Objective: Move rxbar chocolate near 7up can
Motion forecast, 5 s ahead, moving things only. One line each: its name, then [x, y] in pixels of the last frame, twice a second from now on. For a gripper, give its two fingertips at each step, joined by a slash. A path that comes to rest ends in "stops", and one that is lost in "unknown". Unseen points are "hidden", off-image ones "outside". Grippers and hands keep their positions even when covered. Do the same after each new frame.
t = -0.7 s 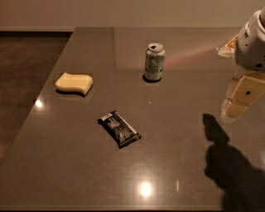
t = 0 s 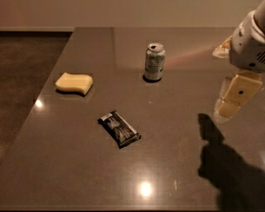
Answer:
black chocolate rxbar: [119, 129] [119, 129] [119, 129] [119, 129] [119, 129] [119, 129] [119, 129] [119, 129] [119, 129] [121, 125] [130, 116]
robot gripper: [219, 121]/[213, 54] [189, 128]/[193, 64] [159, 134]/[173, 73] [134, 140]/[156, 82] [119, 144]/[144, 91] [107, 149]/[134, 100] [104, 153]/[131, 108] [104, 152]/[129, 114] [112, 142]/[126, 122] [119, 133]/[125, 123] [129, 120]/[135, 112]

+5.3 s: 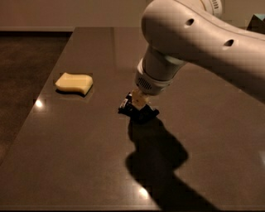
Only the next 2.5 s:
black chocolate rxbar: [138, 108] [148, 98] [156, 92] [162, 90] stops
robot gripper: [139, 110]/[143, 102] [149, 98]/[153, 91] [158, 91]/[162, 84] [165, 87]/[168, 82] [161, 90]/[169, 80] [158, 93]/[170, 79]

